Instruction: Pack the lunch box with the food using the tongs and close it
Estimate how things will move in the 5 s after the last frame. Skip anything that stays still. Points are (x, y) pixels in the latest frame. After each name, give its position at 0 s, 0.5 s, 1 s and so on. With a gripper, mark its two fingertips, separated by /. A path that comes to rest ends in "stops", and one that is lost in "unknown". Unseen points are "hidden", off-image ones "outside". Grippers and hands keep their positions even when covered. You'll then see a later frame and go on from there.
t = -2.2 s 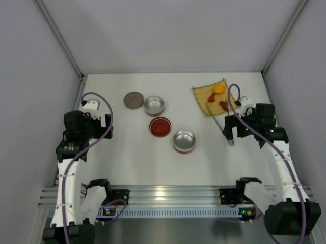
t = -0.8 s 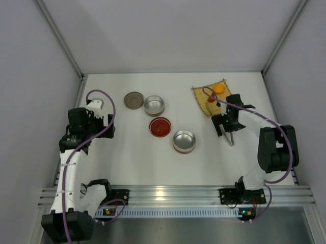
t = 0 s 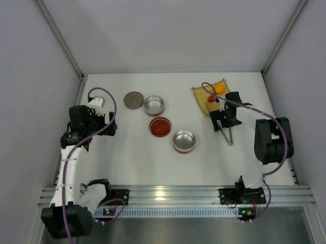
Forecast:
metal tongs: (223, 122) (226, 120) (229, 118) (233, 113) (237, 104) (237, 98) (236, 94) (235, 94) (235, 95) (236, 92) (218, 88)
round orange food piece: (219, 88) (219, 88) (219, 88) (219, 88) (219, 88) (219, 88) (219, 88) (219, 88) (219, 89) (218, 85) (196, 80)
robot's right gripper: (215, 131)/(230, 126) (219, 126)/(230, 123) (221, 125)/(230, 123) (226, 120)/(234, 119) (231, 106)/(239, 104) (231, 99)/(239, 98) (230, 96)/(237, 96) (228, 97)/(234, 97) (229, 98)/(233, 98) (231, 97)/(233, 97) (213, 89)/(215, 89)

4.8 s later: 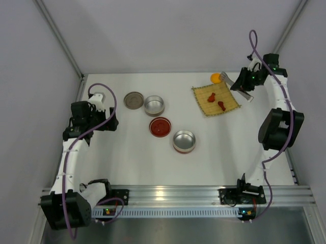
metal tongs: (236, 87) (191, 88) (176, 96) (174, 101) (171, 105) (171, 106) (177, 96) (230, 97) (236, 104) (236, 107) (235, 108)
round orange food piece: (216, 78) (166, 83) (153, 95) (152, 101) (151, 105) stops
robot's right gripper: (230, 89)/(232, 90) (188, 92)/(190, 92) (172, 100)/(174, 99) (170, 105)/(172, 104) (168, 110)/(169, 109) (167, 110)/(170, 109) (172, 100)/(176, 98) (224, 100)/(228, 100) (232, 108)/(237, 107) (231, 111)/(238, 110) (231, 112)/(238, 111)

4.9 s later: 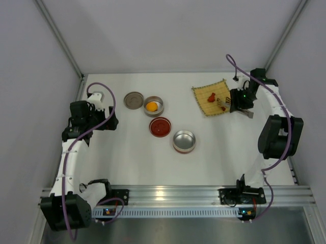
metal tongs: (235, 108) (235, 109) (233, 109) (231, 110) (214, 111) (212, 125) (211, 138) (210, 142) (208, 135) (209, 129) (222, 113)
dark red toy meat piece: (222, 105) (222, 105) (222, 106) (218, 107) (193, 105) (186, 120) (185, 138) (185, 145) (182, 142) (185, 145) (186, 147)
robot's right gripper: (231, 112)/(238, 111) (230, 113)/(237, 112) (229, 114)/(234, 113) (230, 112)/(234, 111) (213, 110)/(217, 108) (209, 127)/(212, 124) (210, 144)/(212, 141) (208, 149)/(210, 146) (206, 141)/(209, 137) (205, 136)/(208, 131) (223, 116)/(230, 114)

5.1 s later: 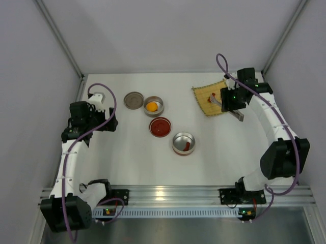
metal tongs: (227, 108) (223, 103) (220, 103) (219, 105) (219, 107) (222, 106) (226, 103) (227, 107) (224, 120) (220, 133) (211, 142)
red-orange toy drumstick: (211, 98) (211, 98) (211, 98) (212, 98) (213, 98) (215, 97) (217, 96) (213, 100) (203, 115) (195, 130) (188, 142)
robot's right gripper: (222, 110)/(231, 109) (219, 104)/(227, 104) (215, 104)/(224, 104) (214, 106)/(222, 106) (213, 109)/(221, 109) (216, 108)/(221, 108) (223, 105)/(228, 105) (224, 108)/(228, 107) (220, 124)/(223, 122) (217, 137)/(219, 135) (209, 146)/(211, 143)

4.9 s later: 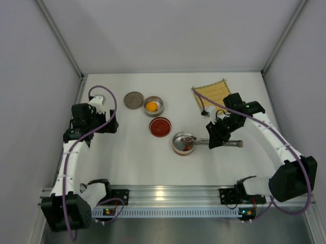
metal tongs: (212, 142) (208, 139) (206, 134) (222, 115) (226, 104) (225, 110) (228, 113) (228, 114) (228, 117) stops
robot's left gripper: (100, 123)/(118, 125) (100, 123)/(118, 125) (101, 124)/(118, 125) (100, 124)/(118, 125) (101, 122)/(118, 123) (100, 123)/(117, 125) (105, 124)/(121, 127) (114, 120)/(129, 124) (125, 118)/(140, 123) (141, 120)/(150, 122) (147, 125)/(154, 127)
robot's right gripper: (210, 147)/(212, 144) (205, 144)/(207, 141) (203, 140)/(207, 136) (218, 116)/(223, 113) (222, 107)/(228, 105) (219, 114)/(228, 112) (222, 118)/(233, 115) (222, 119)/(233, 116) (219, 123)/(234, 119) (220, 109)/(235, 104) (221, 110)/(236, 105)

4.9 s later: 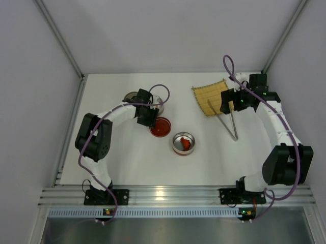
round red lid: (160, 127) (160, 130) (157, 125) (153, 122) (152, 121) (150, 124) (149, 126) (149, 128) (148, 131) stops
robot's left gripper: (147, 125)/(154, 127) (150, 126)/(150, 126) (151, 112)/(151, 112) (142, 113)/(142, 113) (145, 121)/(145, 121) (149, 121)/(149, 121) (149, 128)/(149, 128) (149, 130)/(149, 130) (149, 132)/(149, 132) (148, 134)/(148, 134) (149, 132)/(149, 131)
robot's right gripper: (221, 110)/(236, 104) (219, 109)/(234, 103) (203, 117)/(213, 109) (192, 128)/(197, 117) (190, 128)/(195, 119) (176, 132)/(177, 121) (172, 120)/(171, 110) (171, 123)/(171, 110) (175, 144)/(172, 125) (162, 136)/(161, 117) (159, 138)/(160, 119)

